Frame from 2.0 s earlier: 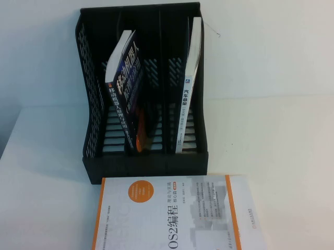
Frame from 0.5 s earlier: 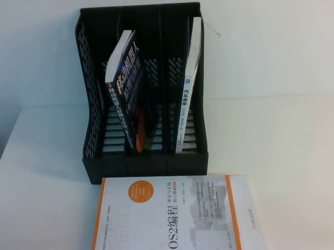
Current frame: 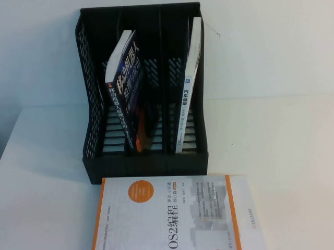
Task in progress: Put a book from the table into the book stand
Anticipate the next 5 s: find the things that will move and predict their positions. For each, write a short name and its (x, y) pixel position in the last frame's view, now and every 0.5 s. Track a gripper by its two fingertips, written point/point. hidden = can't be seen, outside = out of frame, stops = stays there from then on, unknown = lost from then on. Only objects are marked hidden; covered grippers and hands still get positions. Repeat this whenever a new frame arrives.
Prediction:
white and orange ROS2 book: (167, 221) (167, 221) (167, 221) (167, 221) (167, 221) (167, 221) (167, 221) (167, 221) (167, 221) (173, 220) (174, 220)
robot's left gripper: outside outside outside (30, 235)/(30, 235) (96, 215)/(96, 215) (110, 216)/(114, 214) (94, 210)/(114, 202) (97, 221)/(115, 212) (110, 228)/(127, 217) (123, 227)/(135, 218) (123, 228)/(134, 219)
robot's right gripper: outside outside outside outside (305, 196)/(305, 196) (251, 228)/(251, 228) (249, 233)/(249, 233) (249, 234)/(249, 234) (248, 234)/(248, 234) (247, 233)/(247, 233) (248, 226)/(248, 226)

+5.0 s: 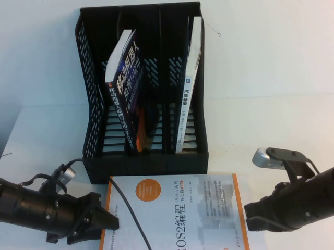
white and orange ROS2 book: (174, 220) (174, 219) (173, 219) (165, 218) (167, 217) (169, 217) (165, 207) (153, 212) (134, 215) (90, 186) (69, 157)
robot's left gripper: (123, 228)/(134, 219) (124, 228)/(136, 218) (124, 228)/(136, 218) (124, 228)/(133, 221) (127, 226)/(133, 222) (133, 220)/(136, 217) (126, 210)/(128, 207) (117, 205)/(120, 202) (99, 203)/(103, 202) (52, 169)/(58, 169) outside/(5, 99)
robot's right gripper: (248, 226)/(248, 226) (249, 221)/(249, 221) (245, 231)/(245, 231) (234, 223)/(234, 223) (234, 223)/(234, 223) (236, 222)/(236, 222) (238, 196)/(239, 196) (244, 171)/(244, 171) (246, 168)/(246, 168) (244, 177)/(244, 177) (244, 177)/(244, 177)

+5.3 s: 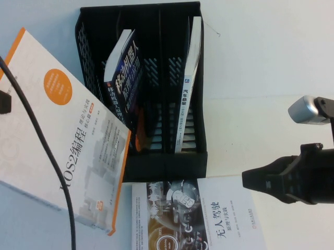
white and orange ROS2 book: (61, 140) (52, 98) (49, 66) (61, 66) (69, 62) (69, 45) (63, 32) (74, 63) (75, 66) (78, 70) (92, 78)
robot's left gripper: (25, 92)/(31, 91) outside/(4, 13) (30, 7)/(36, 5) (39, 3)/(44, 1) outside outside outside outside outside (90, 12)/(95, 11) (89, 9)/(106, 5)
robot's right gripper: (244, 179)/(244, 179) (243, 182)/(243, 182) (241, 193)/(241, 193) (239, 198)/(239, 198) (239, 197)/(239, 197) (239, 197)/(239, 197) (239, 197)/(239, 197) (239, 195)/(239, 195) (240, 190)/(240, 190) (241, 188)/(241, 188) (240, 186)/(240, 186)

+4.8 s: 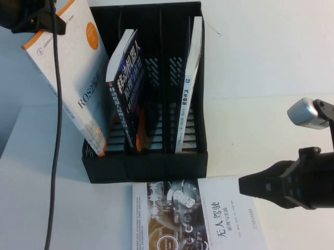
white and orange ROS2 book: (80, 73) (111, 86) stops
robot's left gripper: (89, 12)/(95, 10) (87, 3)/outside outside outside outside (45, 173)/(45, 173) (65, 197)/(65, 197) (52, 211)/(52, 211) outside outside outside
robot's right gripper: (240, 186)/(240, 186) (241, 185)/(241, 185) (260, 141)/(260, 141) outside outside outside outside stops

